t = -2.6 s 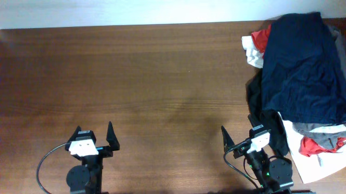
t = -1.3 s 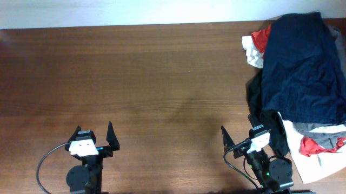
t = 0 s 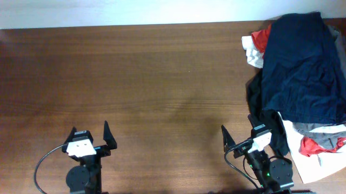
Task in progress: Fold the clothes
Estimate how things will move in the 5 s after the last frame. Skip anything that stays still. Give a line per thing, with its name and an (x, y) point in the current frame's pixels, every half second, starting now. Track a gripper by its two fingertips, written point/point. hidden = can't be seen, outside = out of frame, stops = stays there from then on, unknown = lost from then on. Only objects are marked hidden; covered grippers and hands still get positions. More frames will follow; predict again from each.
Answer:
navy blue shorts: (303, 72) (303, 72) (303, 72) (303, 72) (303, 72) (303, 72) (303, 72) (303, 70) (287, 62) (246, 58) (205, 65)
robot's left gripper: (74, 129)/(104, 122) (86, 120)/(116, 120) (86, 64)/(116, 67) (99, 54)/(123, 56) (106, 54)/(131, 57) (110, 60)/(132, 62) (110, 60)/(132, 62) (110, 60)/(132, 62) (104, 49)/(129, 53) (89, 48)/(115, 51) (81, 53)/(107, 54)
robot's right gripper: (223, 126)/(248, 116) (238, 119)/(268, 111) (240, 63)/(275, 57) (255, 44)/(283, 45) (320, 50)/(345, 60) (328, 68)/(344, 74) (329, 73)/(333, 75) (334, 61)/(334, 61) (311, 14)/(311, 14) (229, 12)/(229, 12) (198, 26)/(198, 26)

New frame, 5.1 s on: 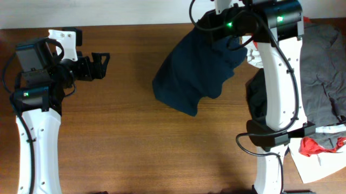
navy blue shorts: (197, 67) (175, 86) (169, 99) (169, 99) (169, 99) (169, 98) (180, 91) (199, 81) (215, 79) (215, 81) (205, 84)
robot's left gripper: (81, 53)/(107, 54) (81, 53)/(107, 54) (105, 50)/(131, 55) (100, 54)/(126, 57) (100, 55)/(125, 58) (99, 55)/(124, 58) (99, 49)/(121, 52) (99, 48)/(121, 50) (96, 41)/(119, 44) (85, 41)/(109, 43) (85, 42)/(109, 44)
robot's right gripper: (197, 26)/(197, 26) (172, 45)/(179, 41) (206, 37)/(220, 34) (198, 58)/(212, 58) (201, 66)/(210, 68) (199, 59)/(199, 59) (201, 32)/(201, 32) (226, 19)/(226, 19) (251, 15)/(251, 15) (169, 46)/(176, 45) (186, 31)/(197, 27)

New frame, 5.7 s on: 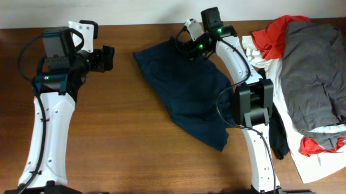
navy blue shorts: (190, 89) (190, 88) (183, 93) (181, 93) (181, 91) (181, 91) (181, 91) (182, 91) (183, 91) (177, 85) (172, 82)
robot's left gripper: (89, 47)/(111, 49) (87, 46)/(110, 47) (67, 44)/(91, 43) (53, 49)/(78, 46) (97, 70)/(117, 70) (105, 90)/(125, 89) (129, 90)/(144, 92) (136, 88)/(147, 91) (147, 93)/(147, 93) (139, 44)/(139, 44) (139, 42)/(139, 42)
robot's right gripper: (181, 52)/(192, 45) (184, 48)/(184, 48) (148, 61)/(148, 61) (131, 100)/(141, 90) (212, 36)/(230, 32) (226, 78)/(258, 73) (228, 83)/(254, 81) (231, 86)/(256, 84) (234, 85)/(259, 84) (225, 84)/(246, 88) (211, 98)/(227, 107)

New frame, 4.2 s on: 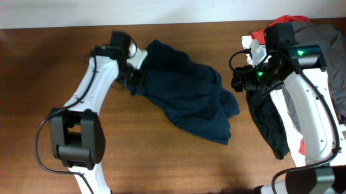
navy blue shorts: (184, 91) (172, 82) (172, 82) (171, 81) (170, 81) (170, 71) (169, 59) (170, 46) (173, 32) (175, 18) (173, 35)
robot's left gripper: (143, 80)/(143, 80) (139, 42)/(139, 43) (138, 41)/(139, 41) (138, 41)/(138, 42) (138, 42)/(138, 42) (125, 7)/(125, 7) (111, 12)/(112, 12) (124, 16)/(124, 16) outside outside (133, 1)/(133, 1)
robot's right gripper: (232, 85)/(256, 84) (216, 90)/(233, 97) (210, 100)/(226, 103) (199, 115)/(211, 107) (213, 110)/(213, 110) (237, 45)/(238, 45) (278, 31)/(279, 31) (271, 37)/(271, 36) (265, 14)/(265, 14) outside (260, 14)/(260, 14)

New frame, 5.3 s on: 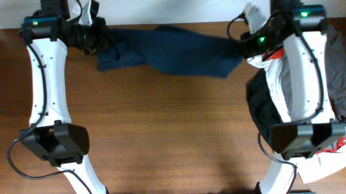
navy blue shorts: (170, 51) (167, 70) (167, 72) (167, 73) (166, 74) (165, 74) (164, 74) (165, 75) (170, 78) stops
robot's left gripper: (119, 39)/(119, 39) (104, 72)/(110, 69) (103, 73)/(110, 71) (114, 73)/(121, 71) (113, 73)/(121, 72) (114, 84)/(122, 82) (137, 116)/(141, 115) (138, 124)/(144, 122) (131, 114)/(139, 112) (130, 104)/(137, 103) (134, 101)/(135, 101)
robot's right gripper: (238, 53)/(239, 53) (234, 82)/(235, 82) (226, 93)/(235, 92) (222, 93)/(236, 90) (239, 98)/(258, 98) (244, 121)/(276, 131) (234, 104)/(263, 111) (232, 105)/(262, 110) (230, 103)/(260, 108) stops

